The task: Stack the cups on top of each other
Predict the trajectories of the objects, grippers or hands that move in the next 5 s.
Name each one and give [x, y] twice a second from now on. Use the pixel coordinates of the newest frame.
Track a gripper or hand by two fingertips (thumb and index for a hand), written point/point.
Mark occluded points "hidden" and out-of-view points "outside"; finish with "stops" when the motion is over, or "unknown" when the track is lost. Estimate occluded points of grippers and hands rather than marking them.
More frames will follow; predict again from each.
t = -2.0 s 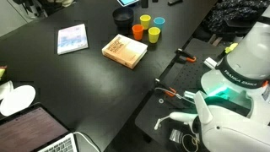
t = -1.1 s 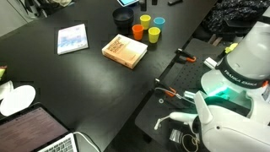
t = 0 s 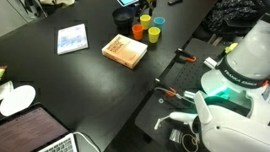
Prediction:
orange cup: [138, 32] [138, 32] [138, 32] [138, 32] [139, 30] [141, 22] [144, 14] [146, 8] [147, 10] [146, 12] [146, 15]
clear plastic snack bag: hidden hidden hidden [18, 51] [13, 80] stops
human hand: outside outside outside [32, 24]/[27, 27] [46, 8]/[50, 12] outside outside outside outside outside [70, 1]/[70, 4]
gripper: [150, 16]/[139, 22] [149, 22]/[138, 27] [148, 25]/[138, 30] [146, 29]/[141, 32] [143, 31]/[143, 32] [144, 30]/[143, 30] [146, 19]/[146, 19] [153, 9]/[152, 9] [153, 12]/[152, 12] [152, 14]/[151, 14] [152, 12]/[148, 13]

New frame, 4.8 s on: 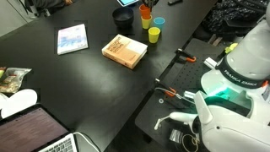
orange cup: [146, 12] [146, 19] stops
blue cup: [159, 24] [159, 24] [159, 24] [159, 24] [159, 24] [159, 24] [159, 24] [160, 25] [159, 20] [155, 10] [150, 2]
human hand: [70, 1]/[70, 4] outside [73, 0]/[71, 3] [74, 0]/[72, 2] [76, 0]/[74, 2] [76, 0]/[74, 3] outside outside outside outside outside
gripper: [151, 12]/[149, 12] [155, 12]/[147, 13] [157, 15]/[145, 16] [157, 19]/[146, 22] [161, 21]/[150, 24] [160, 20]/[149, 25] [157, 24]/[151, 27] [156, 27]/[156, 28] [159, 23]/[158, 23] [156, 7]/[156, 7] [146, 3]/[146, 4]

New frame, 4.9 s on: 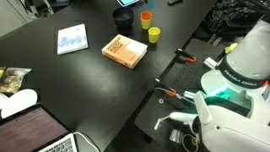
blue cup: [151, 2] [147, 4] [146, 8] [146, 12] [146, 16] stops
gripper: [147, 3]/[147, 3] [143, 7]/[143, 7] [143, 11]/[142, 11] [146, 9]/[140, 13] [149, 8]/[138, 14] [151, 17]/[139, 22] [153, 23]/[141, 28] [154, 28]/[143, 33] [155, 34]/[145, 38] [154, 38]/[150, 39] [153, 38]/[152, 38]

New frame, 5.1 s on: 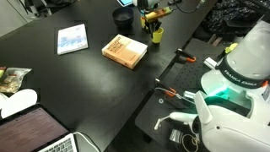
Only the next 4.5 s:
yellow cup: [157, 35] [158, 23] [155, 16] [152, 11] [149, 6] [148, 7] [147, 7] [147, 10] [146, 12] [146, 13]
gripper: [153, 37]/[152, 38] [154, 26]/[153, 26] [153, 12]/[153, 12] [148, 8]/[147, 8] [146, 9]/[145, 9] [145, 9]/[144, 9] [143, 10]/[142, 10] [146, 8]/[139, 11] [144, 6]/[132, 10] [143, 7]/[131, 11]

